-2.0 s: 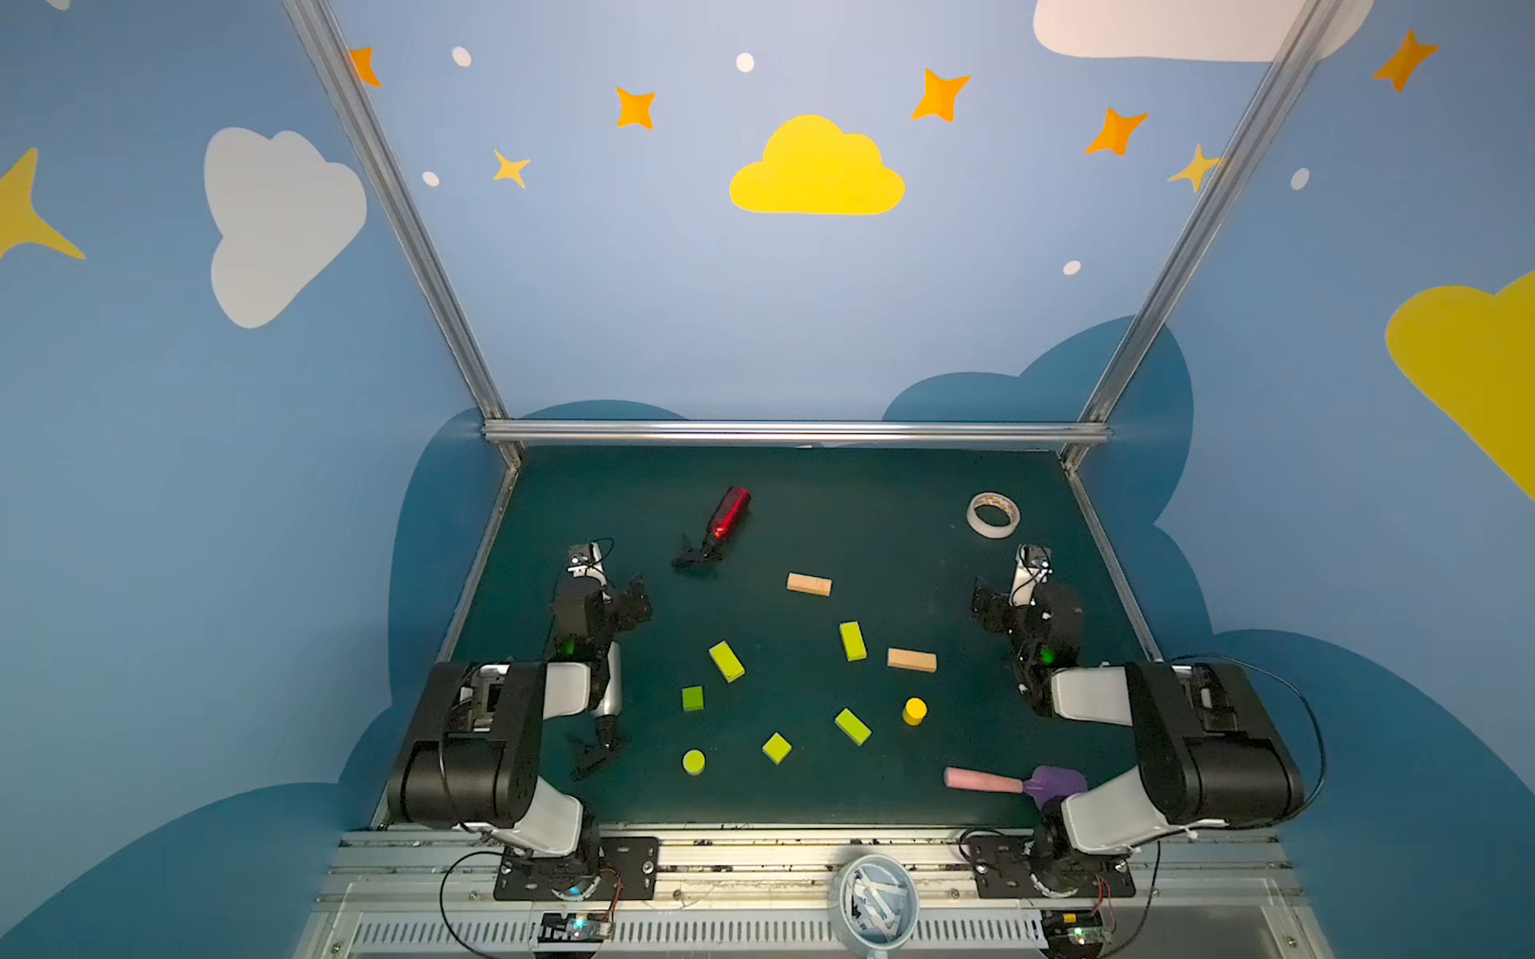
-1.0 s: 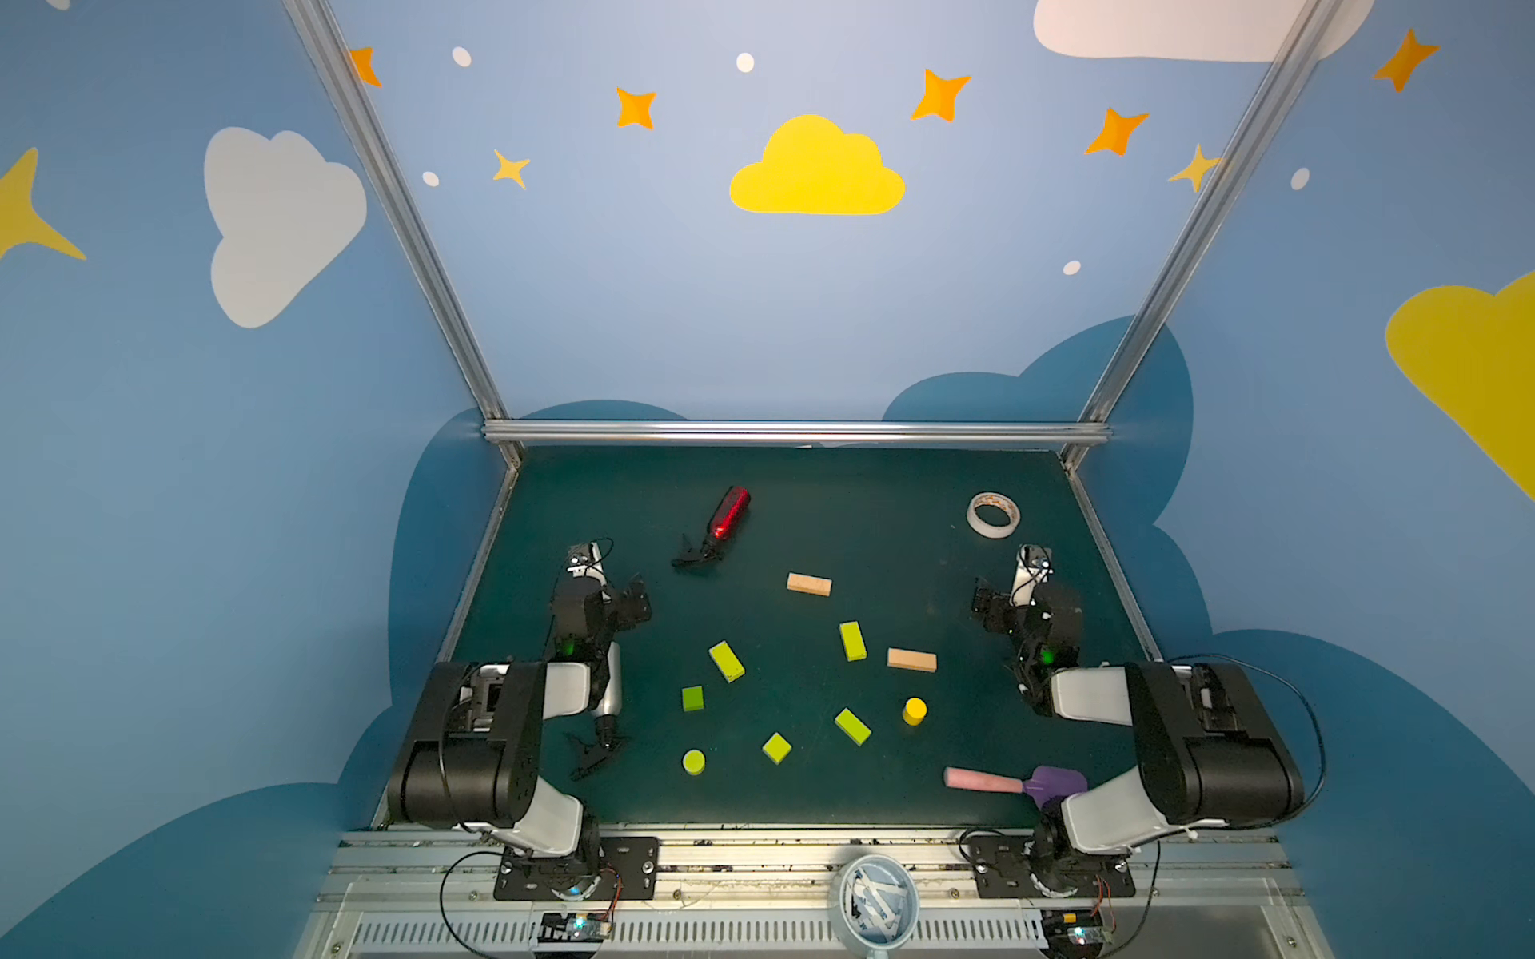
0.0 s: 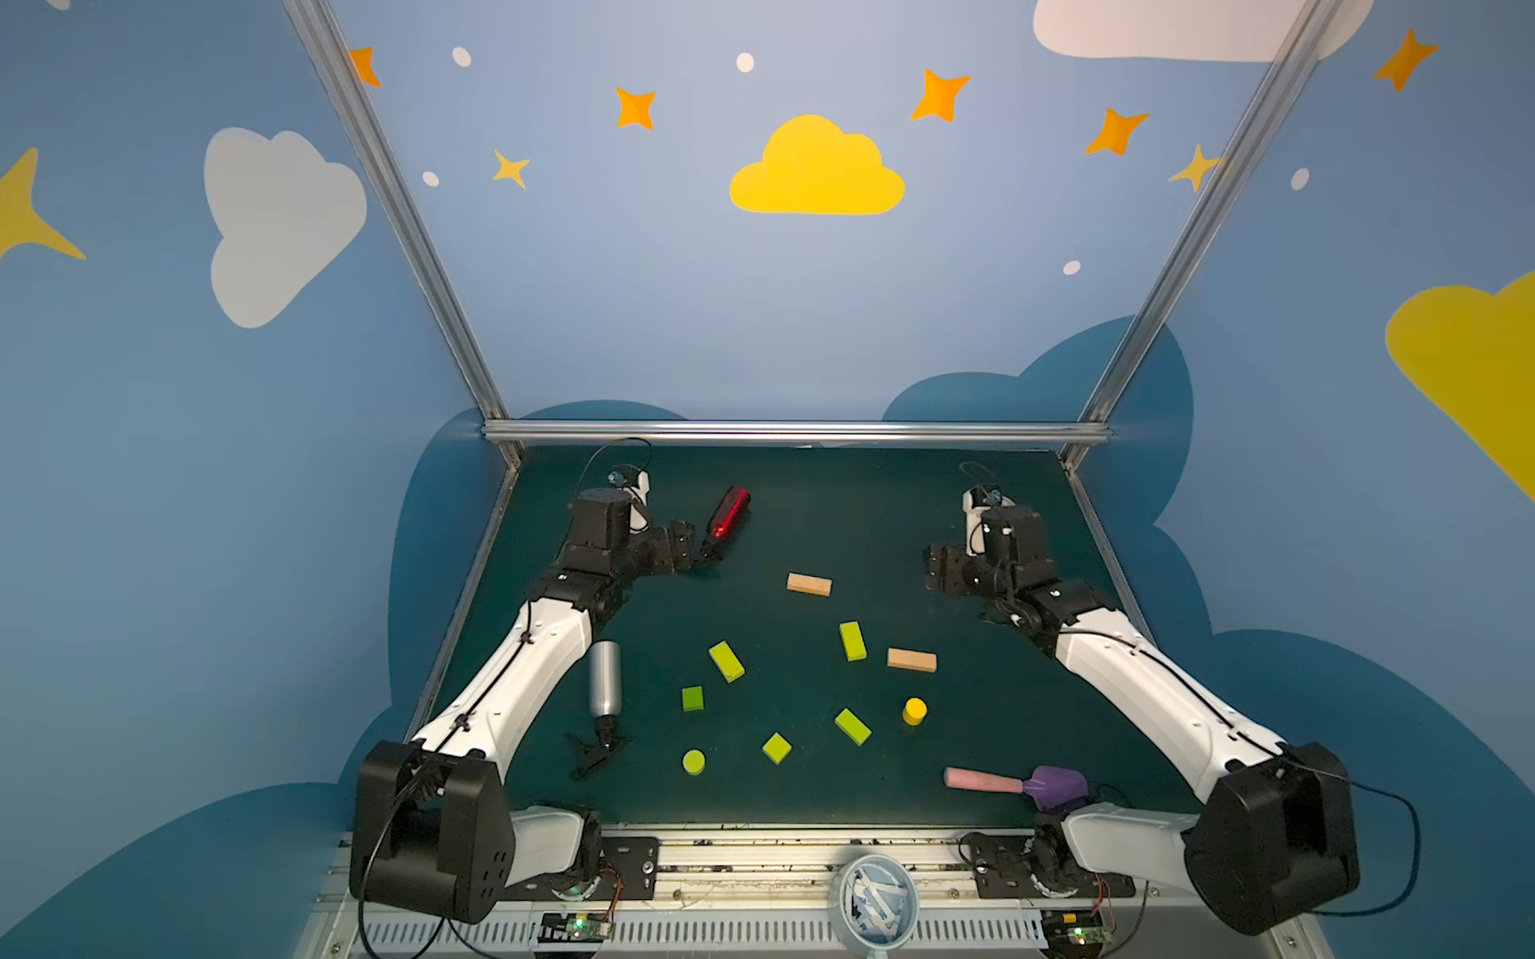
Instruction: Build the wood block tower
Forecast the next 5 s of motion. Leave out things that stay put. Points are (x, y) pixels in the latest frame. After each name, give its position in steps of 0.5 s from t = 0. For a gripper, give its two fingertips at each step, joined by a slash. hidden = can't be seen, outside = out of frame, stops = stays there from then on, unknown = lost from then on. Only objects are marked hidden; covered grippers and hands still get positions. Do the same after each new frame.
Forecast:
natural wood block: (911, 659) (911, 659) (911, 659) (911, 659) (911, 659) (911, 659) (900, 645) (873, 616) (806, 609) stops
left gripper: (691, 566)/(691, 535) (744, 588)/(747, 560) (765, 612)/(769, 584) (763, 614)/(767, 587) (763, 614)/(767, 587) (762, 615)/(766, 588) (756, 615)/(762, 588) (747, 614)/(754, 585) (722, 619)/(729, 587) stops
right gripper: (928, 585)/(928, 554) (874, 626)/(874, 593) (890, 667)/(890, 635) (891, 671)/(893, 643) (895, 669)/(898, 648) (898, 669)/(901, 650) (888, 654)/(891, 635) (862, 623)/(864, 604) (796, 616)/(796, 599) stops

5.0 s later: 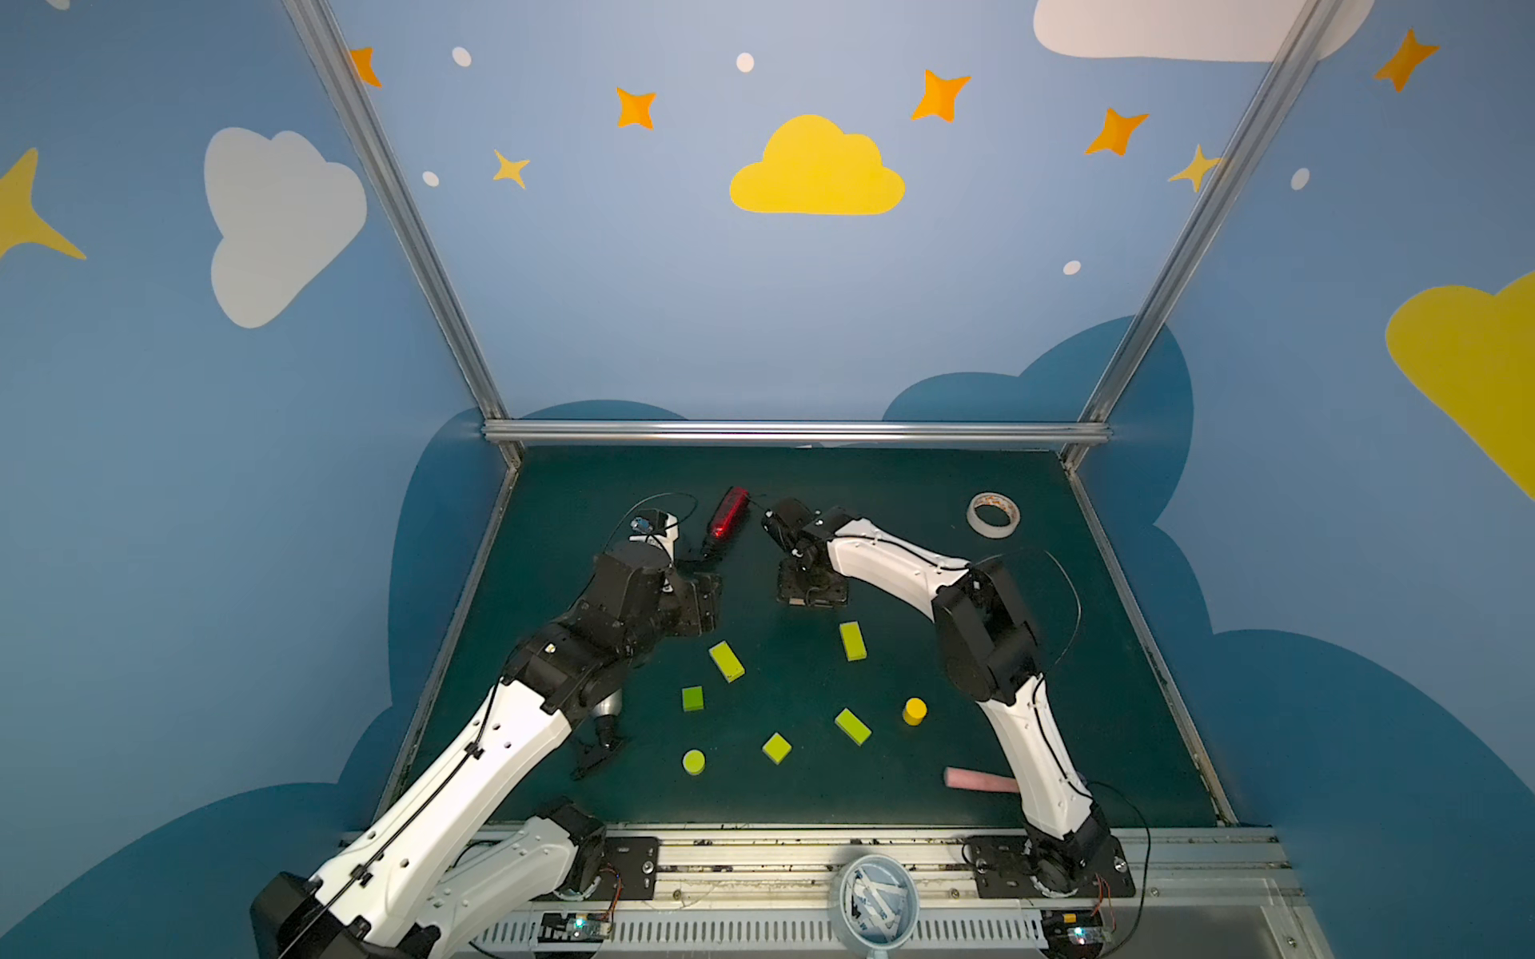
left gripper: (712, 623)/(720, 590) (708, 628)/(715, 594) (707, 630)/(715, 597) (705, 631)/(712, 597) (705, 631)/(712, 597) (705, 631)/(712, 597) (703, 633)/(710, 599) (703, 633)/(710, 599) (709, 630)/(716, 601) (703, 626)/(731, 620) (705, 651)/(744, 640)
right gripper: (799, 604)/(799, 587) (799, 602)/(799, 585) (799, 602)/(799, 585) (799, 602)/(799, 585) (799, 602)/(799, 585) (796, 602)/(796, 582) (793, 599)/(793, 578) (794, 586)/(794, 564) (836, 567)/(836, 538) (859, 618)/(857, 591) (871, 635)/(871, 609)

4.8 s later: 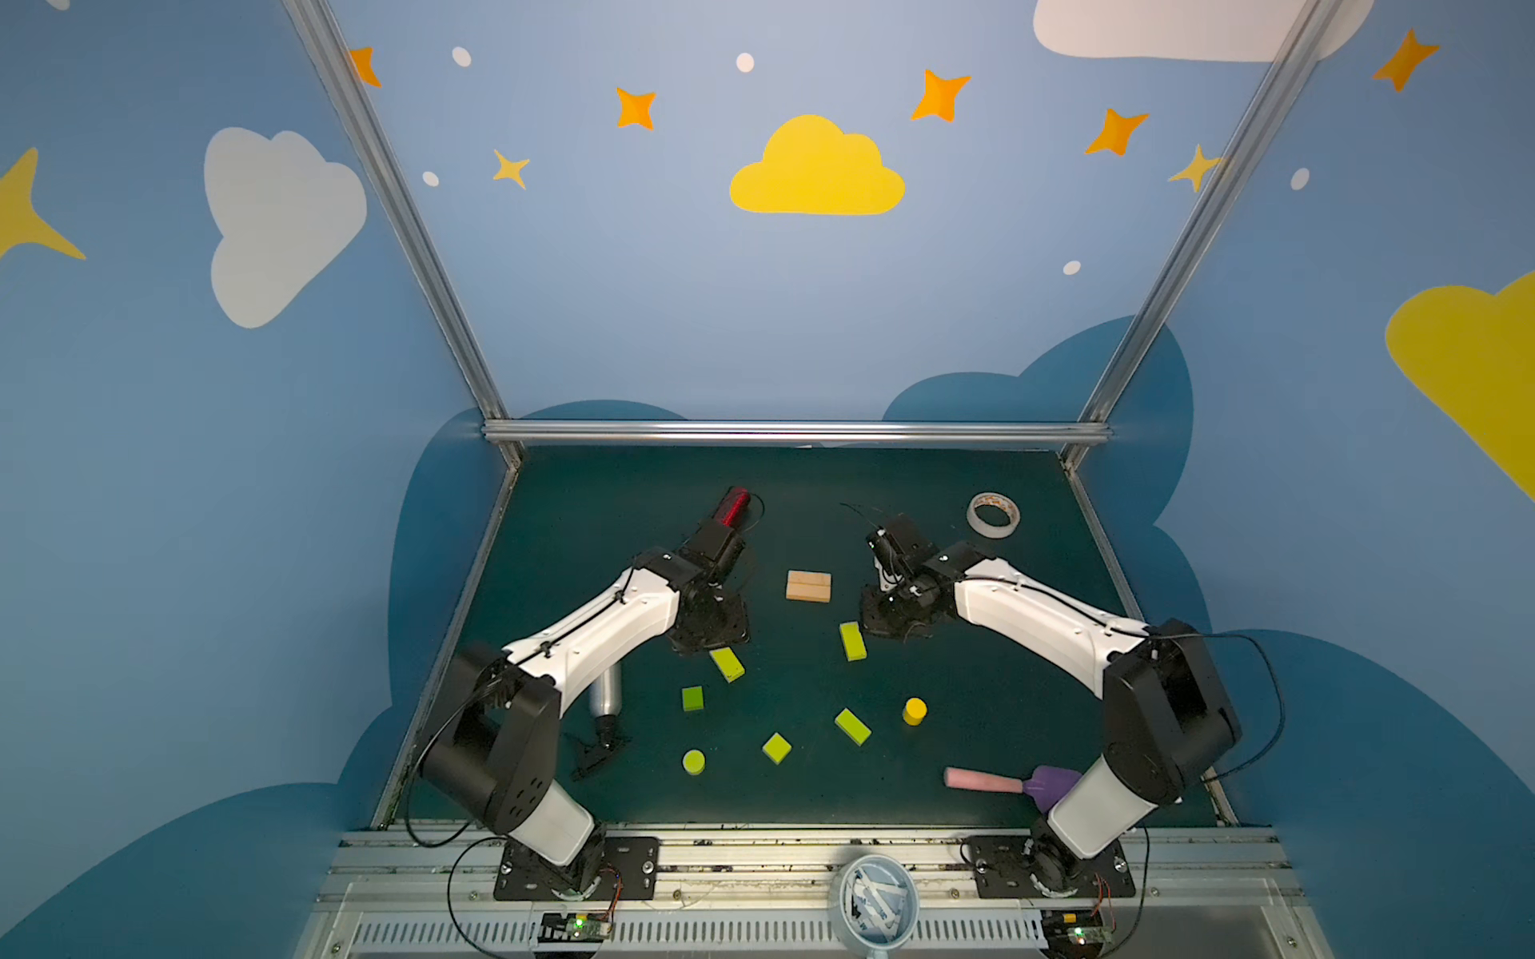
lime green rectangular block: (727, 662) (727, 662) (727, 662) (727, 662) (727, 662) (727, 662) (727, 662) (728, 659) (736, 637) (757, 603) (780, 581)
left gripper: (705, 647)/(744, 638) (705, 658)/(745, 645) (705, 663)/(745, 649) (707, 664)/(744, 650) (712, 662)/(741, 652) (714, 661)/(740, 653) (715, 659)/(739, 655) (716, 656)/(740, 652) (724, 634)/(748, 630) (745, 599)/(769, 597) (768, 575)/(792, 576)
right gripper: (866, 633)/(866, 607) (878, 638)/(878, 613) (888, 639)/(888, 615) (890, 638)/(890, 614) (890, 638)/(890, 614) (890, 638)/(890, 614) (890, 638)/(890, 614) (890, 638)/(890, 614) (890, 638)/(890, 614) (896, 643)/(895, 619) (903, 648)/(901, 624)

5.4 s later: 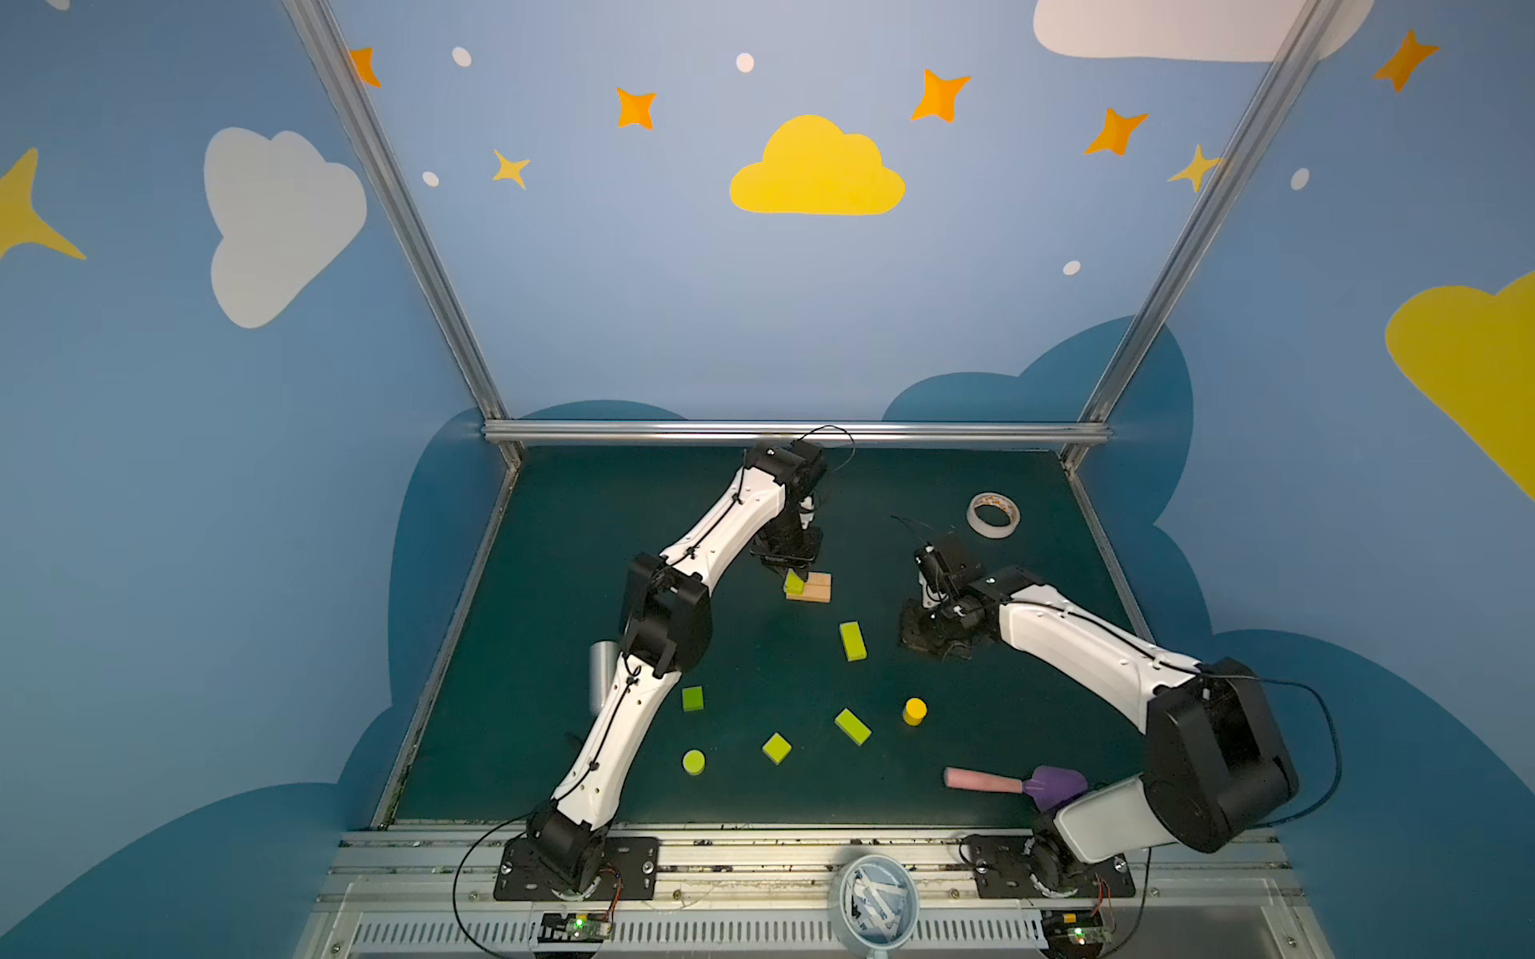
left gripper: (784, 571)/(808, 573) (785, 574)/(809, 575) (786, 577)/(810, 577) (786, 577)/(812, 578) (784, 576)/(813, 578) (783, 572)/(814, 574) (781, 567)/(816, 569) (780, 562)/(818, 564) (766, 540)/(806, 537) (748, 550)/(781, 538) (730, 569)/(754, 547)
right gripper: (907, 650)/(904, 626) (908, 650)/(905, 626) (909, 650)/(906, 626) (909, 650)/(907, 626) (909, 650)/(907, 626) (908, 650)/(905, 626) (908, 650)/(904, 626) (907, 650)/(902, 626) (887, 640)/(867, 626) (879, 637)/(850, 631) (874, 636)/(839, 637)

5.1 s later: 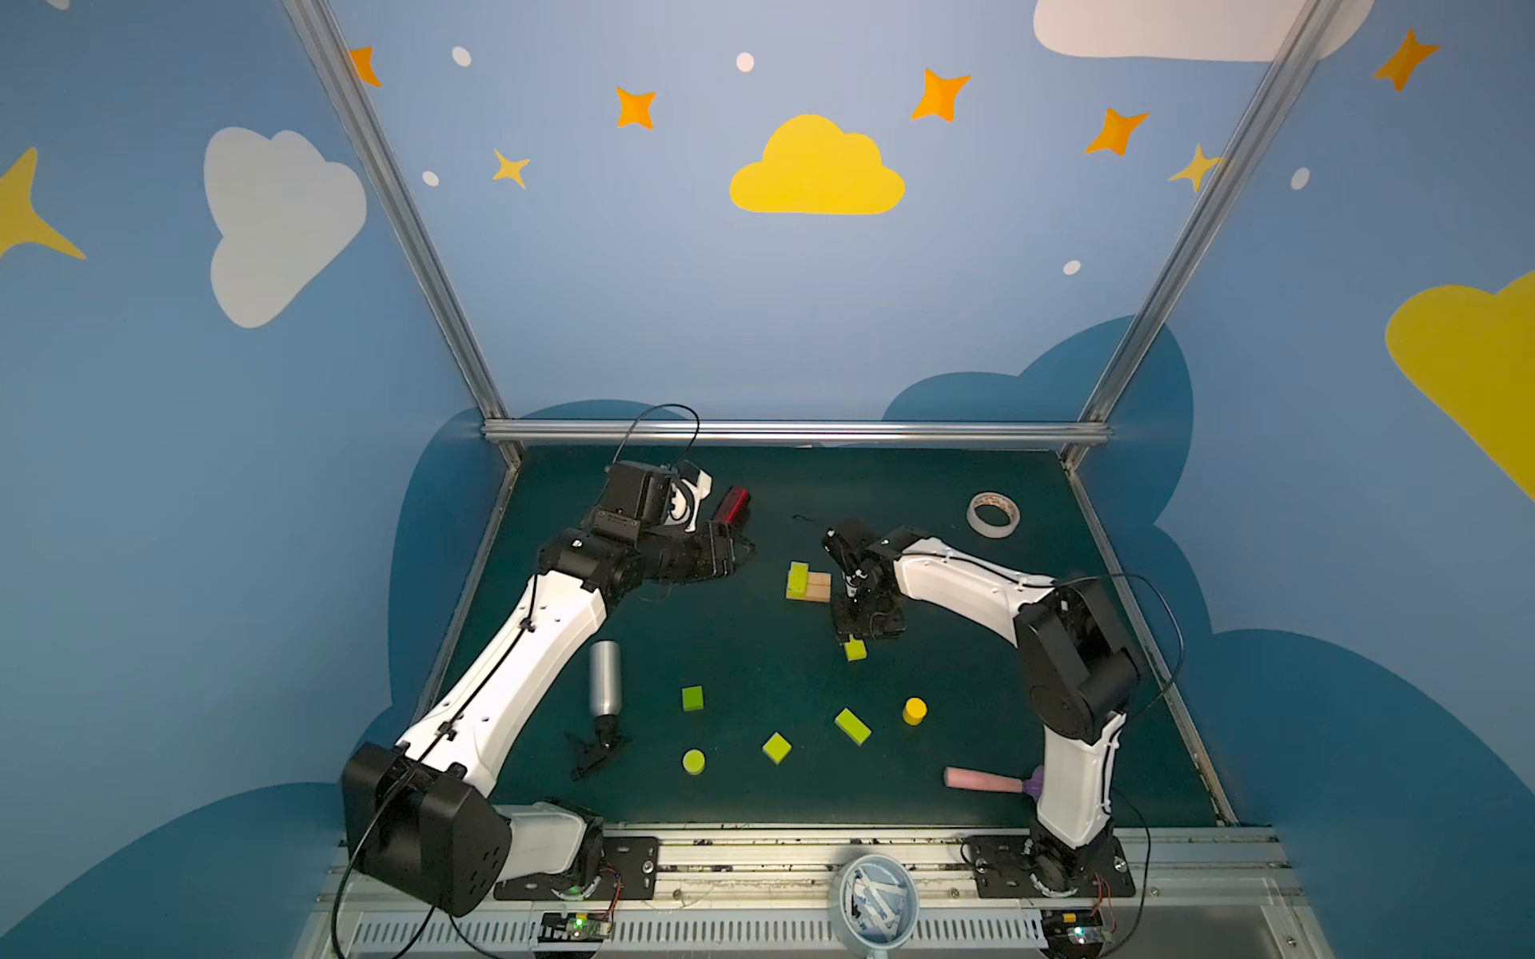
lime green rectangular block: (851, 640) (851, 640) (851, 635) (846, 615) (828, 587) stops
right gripper: (873, 635)/(837, 638) (866, 638)/(839, 640) (864, 632)/(839, 635) (858, 613)/(834, 615) (840, 585)/(816, 587) (835, 574)/(811, 577) (835, 575)/(811, 578) (835, 578)/(811, 580) (836, 578)/(810, 580) (841, 575)/(810, 576) (846, 566)/(818, 561)

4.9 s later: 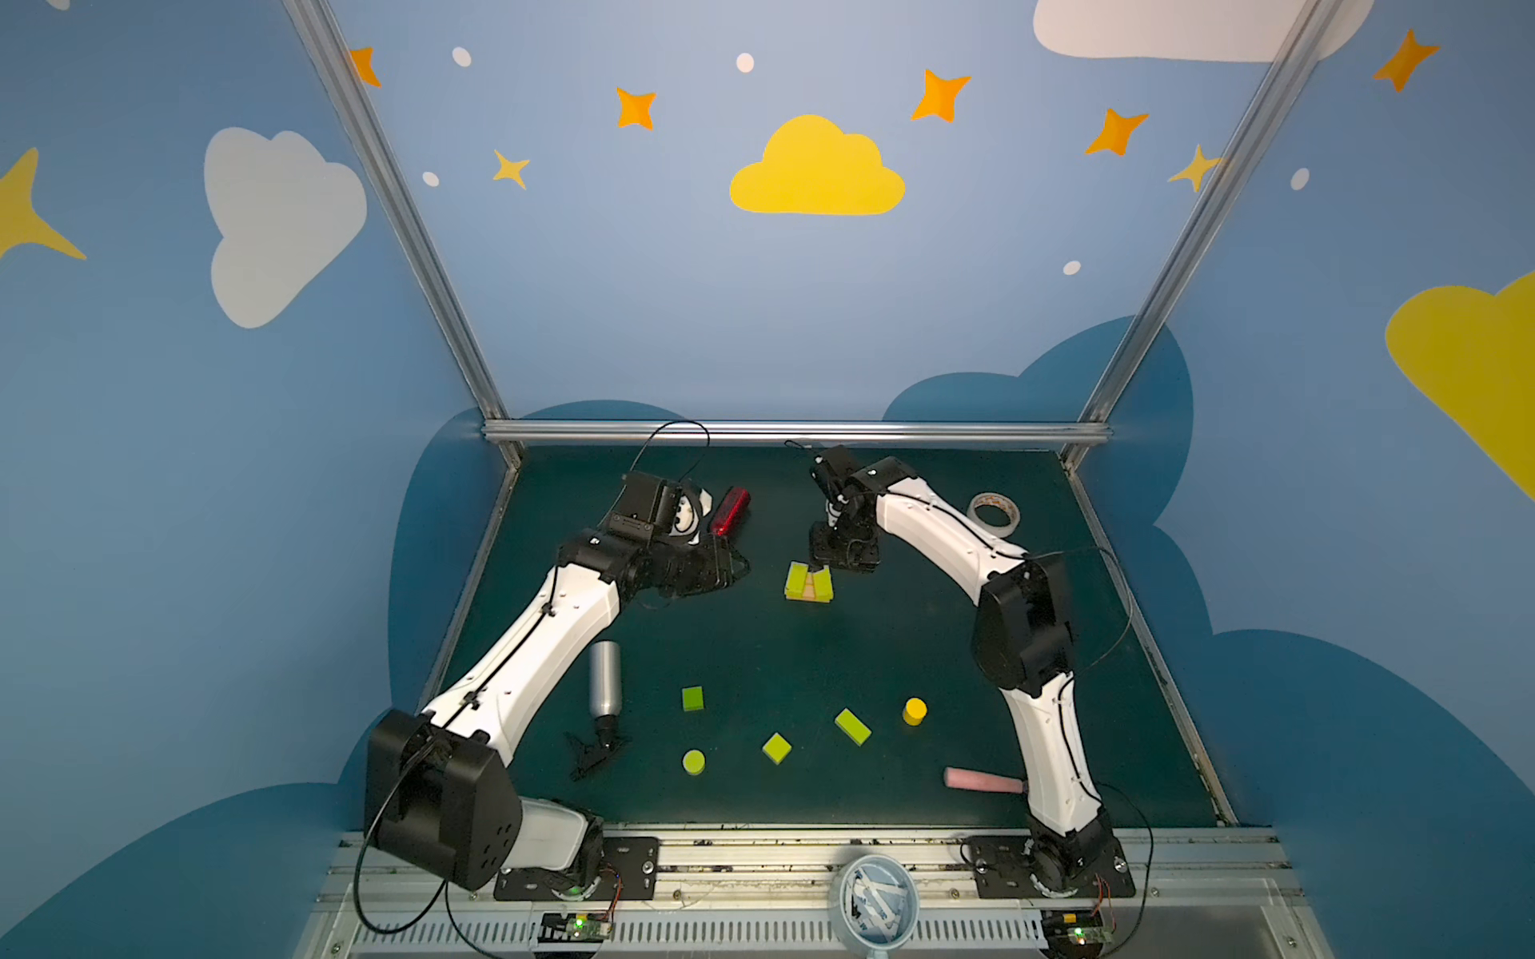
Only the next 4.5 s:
left gripper: (734, 580)/(751, 566) (757, 569)/(768, 560) (778, 570)/(784, 561) (785, 576)/(790, 567) (786, 578)/(790, 569) (787, 580)/(791, 570) stops

